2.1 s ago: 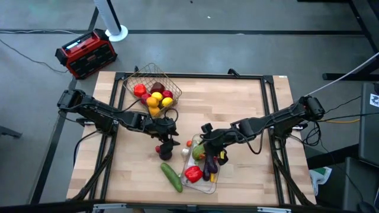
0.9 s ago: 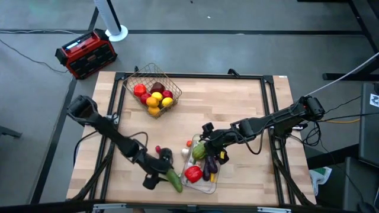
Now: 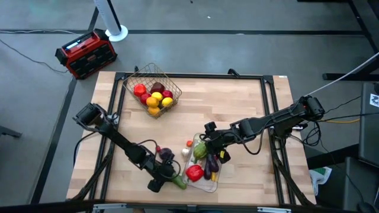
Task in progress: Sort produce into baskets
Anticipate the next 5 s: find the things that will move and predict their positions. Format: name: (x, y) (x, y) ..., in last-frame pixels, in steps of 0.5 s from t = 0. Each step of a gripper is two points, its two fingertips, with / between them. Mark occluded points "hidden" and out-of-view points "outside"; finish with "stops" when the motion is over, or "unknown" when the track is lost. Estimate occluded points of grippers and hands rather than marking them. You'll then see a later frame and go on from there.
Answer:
green cucumber: (174, 177) (187, 179) (200, 172) (213, 152) (211, 146) (213, 149) stops
clear plastic vegetable tray: (203, 163) (210, 156) stops
robot's left gripper: (175, 174)/(172, 181) (187, 175)/(184, 184) (202, 166)/(198, 175) (212, 146)/(210, 155) (214, 140)/(213, 151) (203, 134)/(203, 147) (167, 142)/(171, 152) (164, 147)/(167, 158) (164, 147)/(167, 160) stops
robot's right gripper: (208, 153)/(202, 140) (210, 152)/(204, 139) (214, 149)/(209, 136) (216, 140)/(212, 127) stops

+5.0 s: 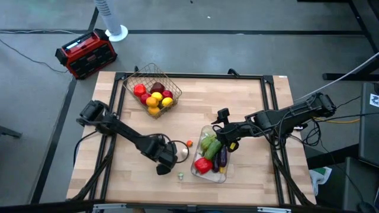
round dark purple vegetable: hidden hidden hidden hidden (208, 143) (205, 145) (203, 146) (203, 146) (203, 149) (204, 153) (204, 156)
robot's left gripper: (165, 148)/(167, 162) (166, 152)/(167, 162) (187, 149)/(187, 161) (207, 140)/(207, 153) (208, 137)/(208, 149) (209, 135)/(208, 151) (192, 137)/(192, 153) (185, 145)/(189, 159) (184, 147)/(188, 159) (184, 149)/(186, 155) (183, 146)/(185, 152)

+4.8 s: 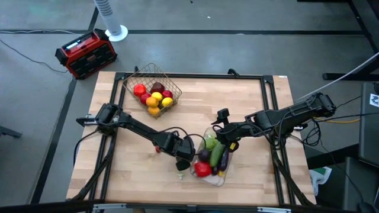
white garlic bulb: hidden hidden (207, 139) (210, 136) (214, 133) stops
robot's left gripper: (183, 149)/(185, 154) (190, 141)/(192, 147) (208, 137)/(209, 143) (209, 133)/(211, 139) (213, 129)/(215, 135) stops
robot's right gripper: (215, 137)/(212, 124) (215, 137)/(212, 124) (218, 137)/(215, 123) (228, 133)/(227, 119) (231, 132)/(231, 119) (232, 131)/(233, 119) (235, 129)/(236, 118) (237, 131)/(237, 119) (238, 130)/(238, 118) (238, 126)/(240, 114) (240, 133)/(239, 120)

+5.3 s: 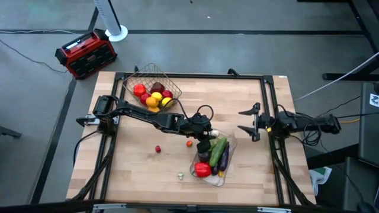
robot's left gripper: (213, 131)/(215, 137) (213, 131)/(215, 137) (213, 131)/(215, 137) (209, 132)/(211, 143) (188, 127)/(190, 139) (187, 134)/(187, 146) (189, 137)/(188, 148) (190, 139)/(189, 147) (189, 140)/(189, 144) (174, 109)/(175, 113) (158, 96)/(160, 100)

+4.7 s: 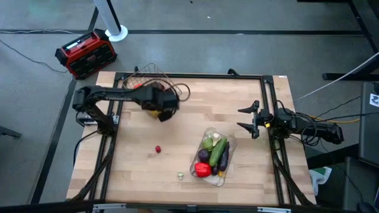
small red radish: (158, 149) (158, 149) (158, 149) (158, 149) (158, 149) hidden hidden hidden hidden (192, 147) (204, 146)
wire fruit basket: (152, 91) (153, 92) (155, 97) (156, 100) stops
robot's left gripper: (162, 98)/(164, 102) (157, 96)/(160, 102) (158, 119)/(162, 125) (157, 126)/(161, 133) (153, 142)/(160, 148) (155, 152)/(162, 154) (156, 150)/(164, 152) (158, 150)/(163, 152) (180, 157)/(182, 159) (192, 148)/(194, 150) (206, 146)/(207, 149)

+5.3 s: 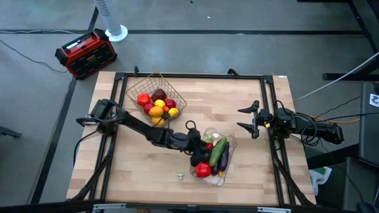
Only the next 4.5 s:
small pale green floret: (181, 176) (181, 176) (181, 176) (181, 176) (181, 176) hidden hidden hidden hidden (194, 167)
robot's left gripper: (210, 146)/(211, 150) (211, 147)/(212, 156) (202, 155)/(200, 164) (183, 169)/(180, 180) (182, 168)/(180, 179) (182, 170)/(180, 180) (182, 173)/(180, 178) (182, 174)/(181, 178) (186, 168)/(185, 173) (195, 165)/(194, 169)

